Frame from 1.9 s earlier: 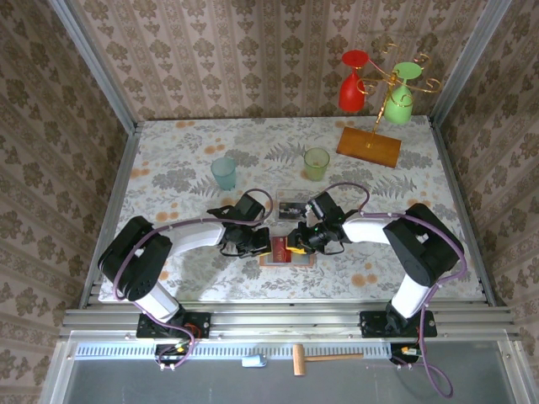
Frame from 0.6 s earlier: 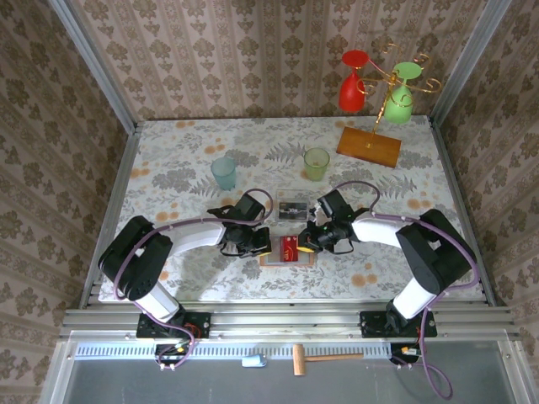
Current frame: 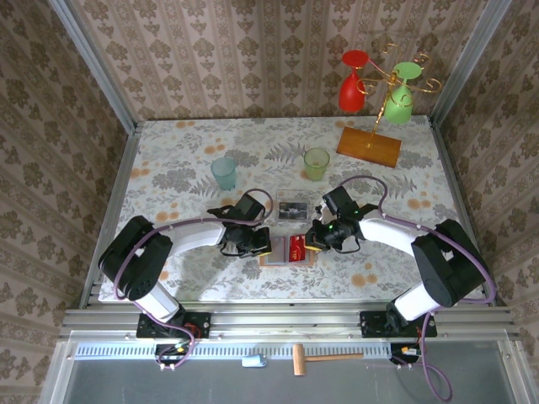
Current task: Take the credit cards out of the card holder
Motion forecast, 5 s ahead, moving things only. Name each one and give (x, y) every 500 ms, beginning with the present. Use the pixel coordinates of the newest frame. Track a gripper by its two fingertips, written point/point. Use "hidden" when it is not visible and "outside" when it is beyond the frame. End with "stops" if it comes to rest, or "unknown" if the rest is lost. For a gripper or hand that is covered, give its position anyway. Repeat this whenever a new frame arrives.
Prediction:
red VIP credit card: (298, 247) (294, 247) (294, 247) (295, 245) (297, 240) (302, 229) (304, 215) (301, 205) (298, 196) stops
robot's left gripper: (268, 251)/(269, 251) (268, 251)/(269, 251) (269, 251)/(269, 251) (269, 251)/(269, 251) (267, 250)/(267, 250) (257, 241)/(258, 241) (250, 236)/(251, 235) (247, 237)/(249, 236) (243, 234)/(244, 233) (237, 231)/(238, 230) (232, 235)/(234, 233)
robot's right gripper: (306, 245)/(307, 245) (301, 244)/(302, 244) (299, 245)/(301, 246) (299, 243)/(300, 243) (302, 237)/(302, 237) (305, 229)/(305, 229) (312, 216)/(312, 216) (314, 210)/(314, 210) (301, 192)/(301, 192) (294, 184)/(294, 184) (296, 190)/(296, 190)

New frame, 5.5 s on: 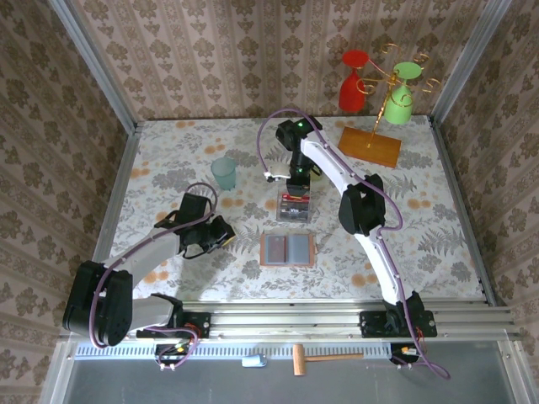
robot's left gripper: (232, 236)/(233, 235) (232, 236)/(233, 235) (232, 235)/(233, 234) (232, 236)/(233, 234) (234, 237)/(236, 236) (251, 241)/(253, 240) (257, 243)/(259, 242) (257, 243)/(259, 242) (258, 243)/(259, 242) (262, 244)/(262, 244) (261, 250)/(261, 249)
robot's right gripper: (296, 196)/(296, 195) (295, 191)/(295, 188) (295, 182)/(295, 179) (297, 188)/(298, 185) (296, 177)/(297, 173) (299, 216)/(302, 213) (298, 228)/(300, 226) (298, 224)/(300, 222) (300, 221)/(302, 220) (297, 224)/(299, 223) (285, 237)/(287, 237)

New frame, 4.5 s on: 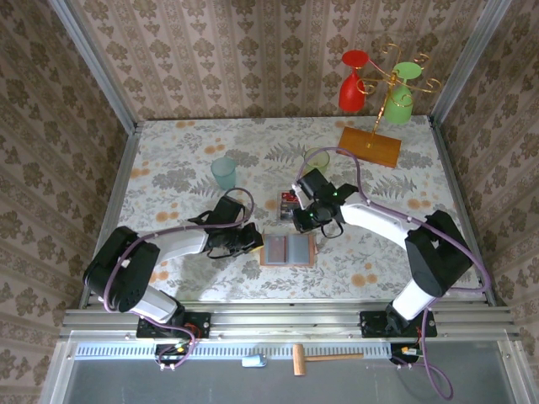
robot's left gripper: (262, 244)/(262, 244) (261, 250)/(261, 249) (261, 250)/(261, 250) (261, 251)/(261, 251) (261, 251)/(262, 251) (261, 251)/(261, 251) (262, 248)/(263, 247) (270, 245)/(272, 243) (272, 247)/(276, 245) (277, 246)/(280, 244) (278, 246)/(282, 244)
robot's right gripper: (297, 224)/(299, 223) (285, 237)/(286, 237) (274, 249)/(279, 251) (273, 250)/(281, 251) (274, 250)/(282, 252) (279, 249)/(287, 251) (283, 248)/(290, 250) (284, 248)/(290, 250) (284, 247)/(290, 250) (284, 247)/(290, 250) (286, 243)/(293, 247)

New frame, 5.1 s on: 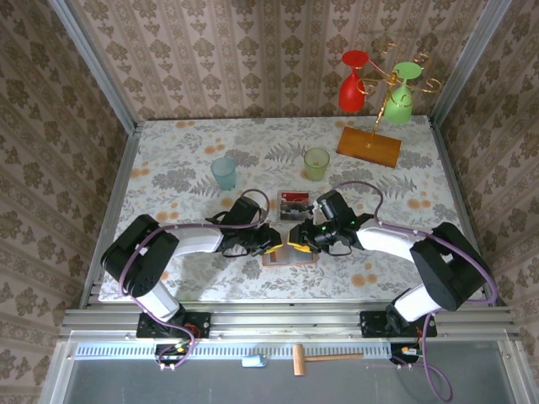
robot's left gripper: (278, 246)/(282, 244) (286, 238)/(289, 236) (296, 239)/(301, 236) (294, 240)/(304, 234) (296, 238)/(305, 232) (286, 241)/(294, 235) (276, 245)/(283, 241) (272, 250)/(276, 247) stops
robot's right gripper: (288, 241)/(295, 245) (299, 234)/(306, 238) (304, 233)/(311, 237) (306, 234)/(313, 238) (306, 233)/(314, 237) (301, 238)/(307, 242) (287, 242)/(292, 245) (283, 244)/(287, 246) stops

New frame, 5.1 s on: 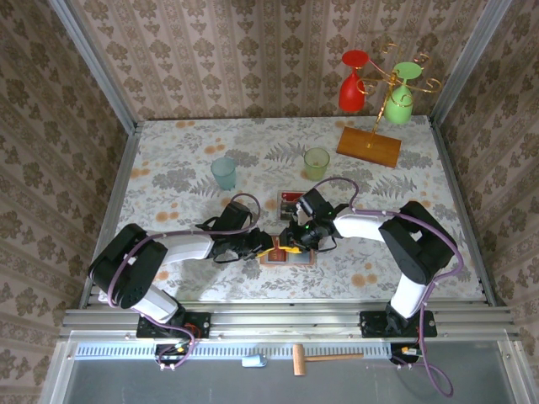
robot's right gripper: (281, 246)/(287, 249) (284, 247)/(290, 249) (282, 243)/(287, 245) (281, 245)/(286, 247) (284, 246)/(289, 248) (286, 245)/(292, 247) (288, 242)/(293, 243) (291, 244)/(295, 245) stops

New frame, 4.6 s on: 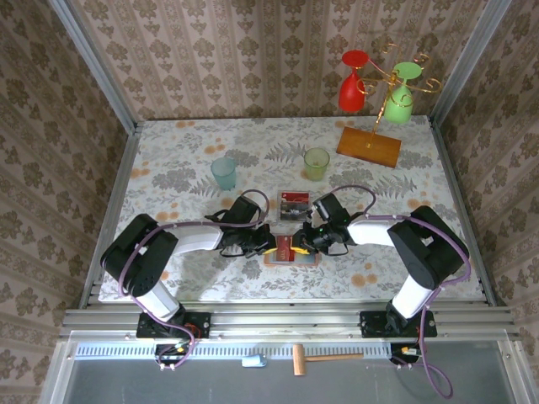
red VIP credit card: (286, 248) (286, 248) (290, 247) (298, 248) (300, 248) (298, 248) (298, 248) (300, 244) (304, 234) (310, 225) (310, 212)
robot's left gripper: (276, 248)/(276, 247) (276, 248)/(276, 247) (275, 248)/(276, 248) (274, 249)/(275, 249) (275, 250)/(275, 250) (273, 249)/(274, 248) (272, 247)/(274, 246) (271, 246)/(272, 246) (265, 244)/(267, 243) (265, 252)/(267, 251) (266, 254)/(268, 253)
robot's right gripper: (292, 247)/(294, 248) (293, 246)/(294, 247) (298, 245)/(298, 246) (307, 246)/(307, 246) (307, 246)/(308, 246) (302, 244)/(305, 245) (302, 245)/(304, 246) (304, 244)/(304, 244) (307, 232)/(307, 232) (314, 224)/(314, 224) (312, 208)/(312, 208)

